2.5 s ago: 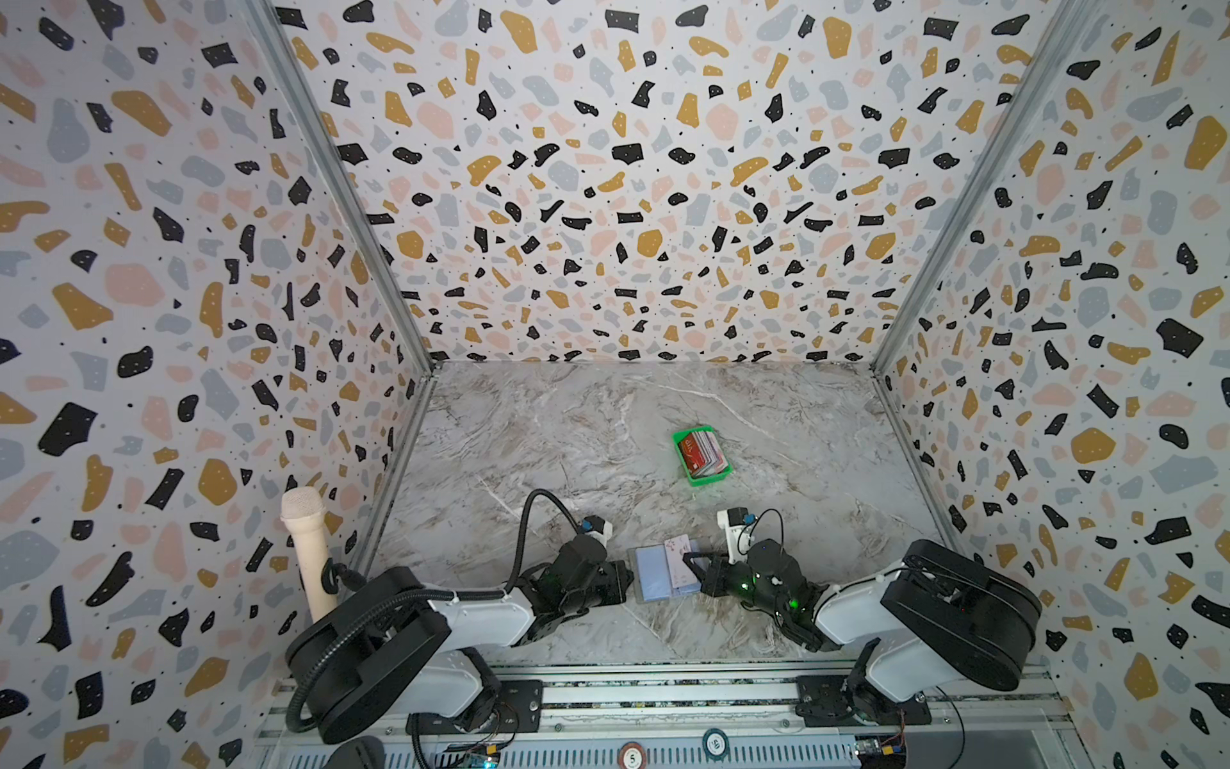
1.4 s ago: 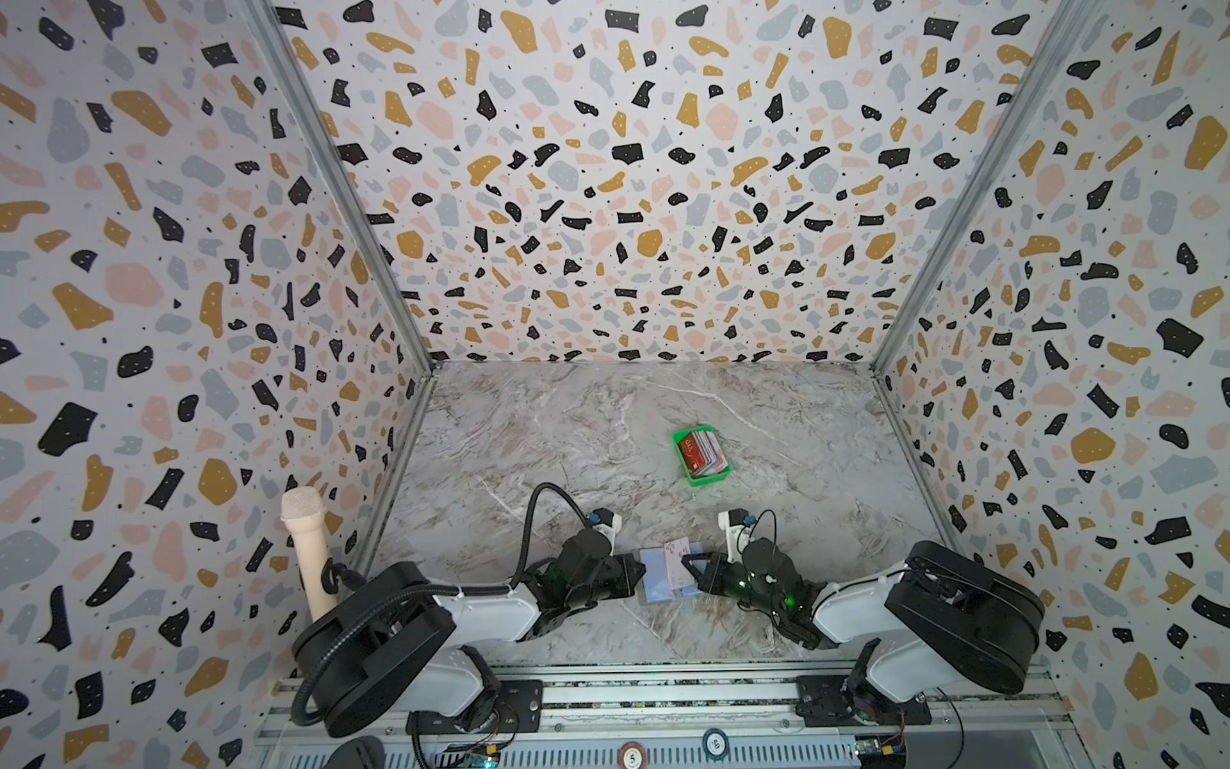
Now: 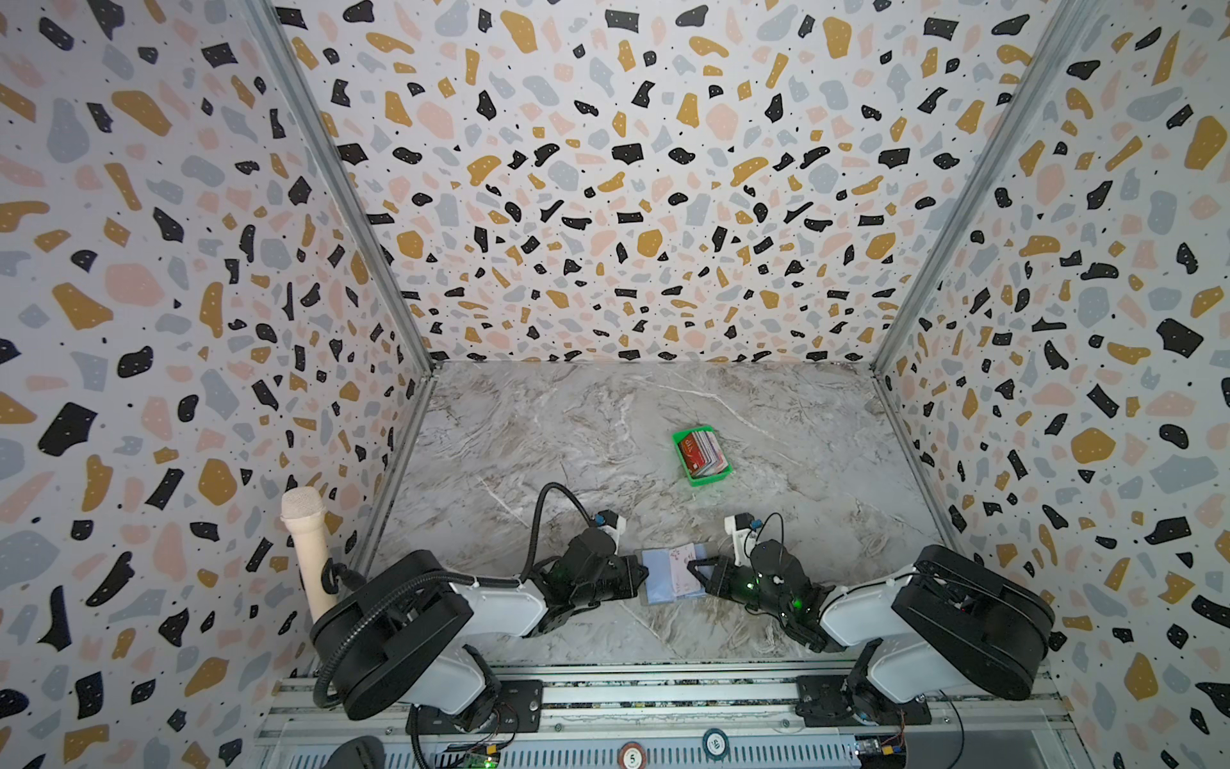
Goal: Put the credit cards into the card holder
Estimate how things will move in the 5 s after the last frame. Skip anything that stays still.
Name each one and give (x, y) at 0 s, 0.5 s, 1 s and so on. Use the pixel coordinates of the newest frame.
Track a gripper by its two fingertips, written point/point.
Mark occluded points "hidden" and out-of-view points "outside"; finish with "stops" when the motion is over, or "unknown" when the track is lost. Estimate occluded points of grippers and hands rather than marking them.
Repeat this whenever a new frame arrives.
pale pink credit card: (684, 569) (682, 569) (673, 571) (667, 571) (665, 571) (665, 571) (663, 573) (658, 575) (657, 575) (667, 569) (677, 566)
robot's right gripper: (689, 566)/(690, 566) (688, 568)/(689, 568) (677, 567)/(678, 567) (666, 564)/(678, 566) (668, 564)/(692, 560) (689, 551)/(689, 551) (678, 561)/(679, 560) (666, 569)/(668, 569) (697, 538)/(720, 533) (715, 541)/(716, 541) (702, 537)/(703, 537)

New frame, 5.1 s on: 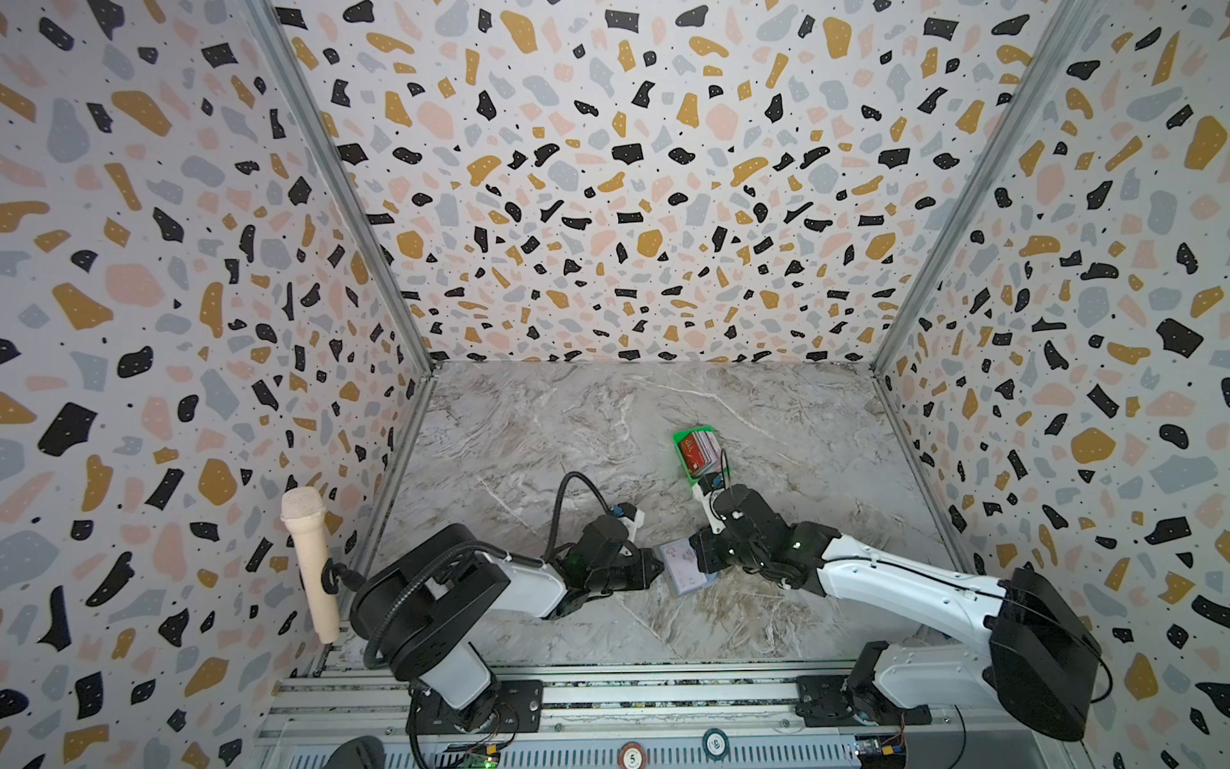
robot's left gripper: (661, 566)/(662, 566) (640, 539)/(641, 538) (675, 553)/(675, 553) (669, 571)/(670, 571) (668, 570)/(669, 570) (669, 569)/(670, 569) (632, 531)/(633, 531) (621, 538)/(621, 538) (656, 557)/(658, 557) (674, 564)/(674, 564) (673, 566)/(674, 566)
robot's right gripper: (690, 542)/(691, 542) (653, 583)/(654, 582) (652, 587)/(661, 580) (684, 537)/(703, 529) (688, 564)/(705, 559) (693, 577)/(700, 575) (714, 530)/(718, 529) (695, 565)/(705, 560) (657, 589)/(676, 576) (685, 544)/(703, 538) (712, 539)/(724, 538)

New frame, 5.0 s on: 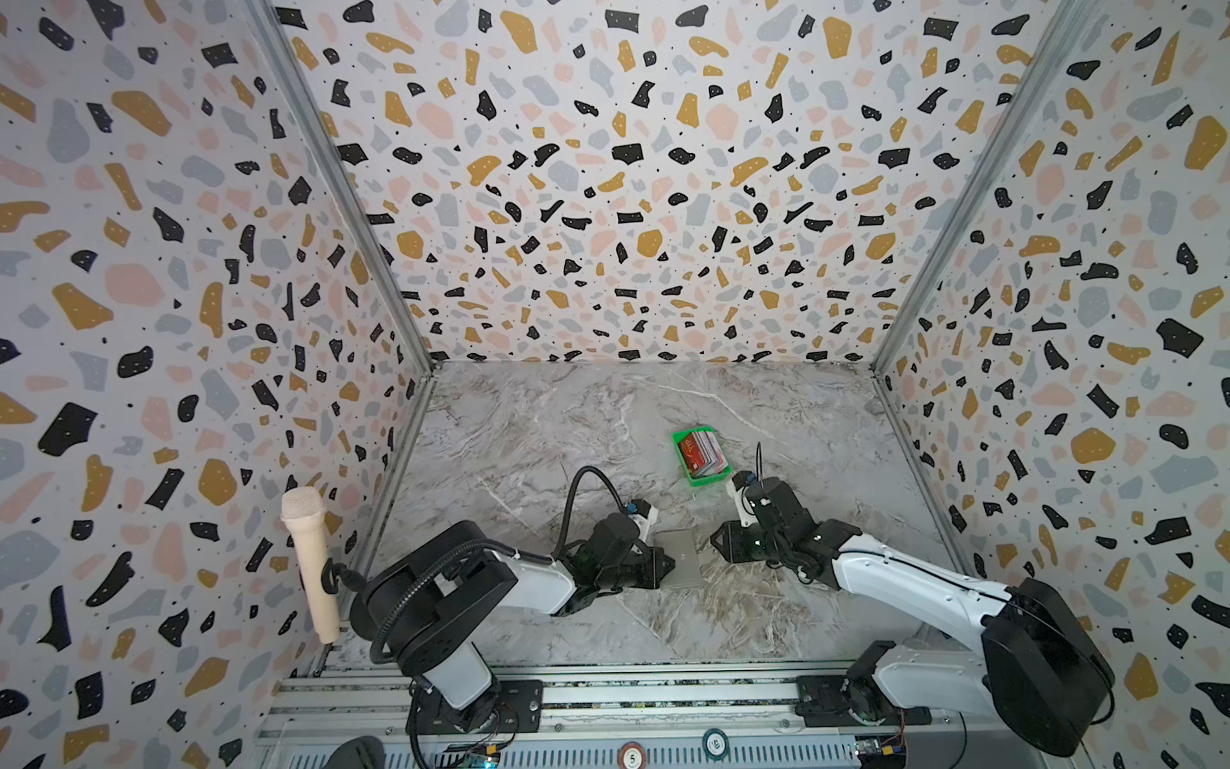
robot's right gripper: (712, 540)/(723, 539) (713, 547)/(720, 546) (713, 547)/(716, 547) (713, 549)/(714, 549) (692, 553)/(692, 553) stops

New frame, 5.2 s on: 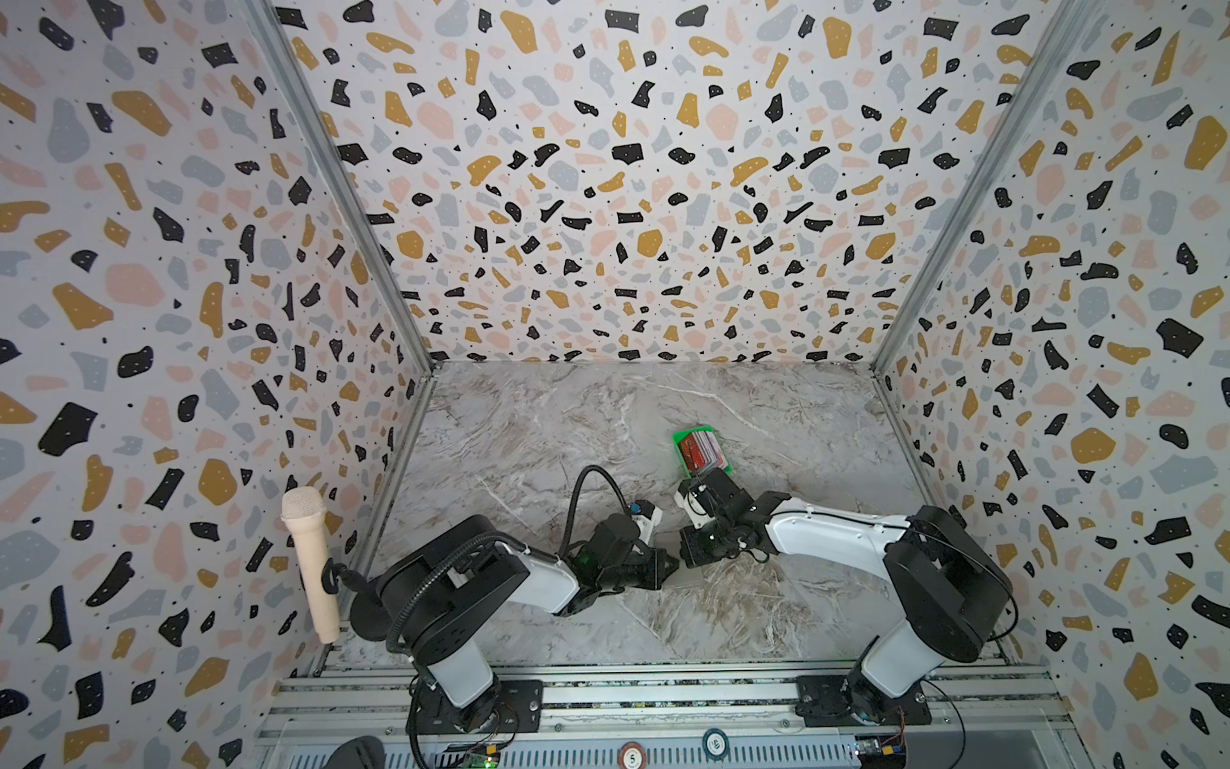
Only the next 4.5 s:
robot's left gripper: (677, 567)/(678, 567) (665, 560)/(672, 561) (624, 491)/(665, 495) (539, 439)/(596, 435) (428, 490)/(477, 467) (437, 501)/(487, 480) stops
robot's right gripper: (685, 559)/(686, 559) (663, 550)/(680, 543) (679, 527)/(719, 507) (708, 523)/(750, 505) (740, 513)/(786, 500) (743, 502)/(792, 493) (794, 471)/(847, 472) (800, 478)/(848, 478) stops

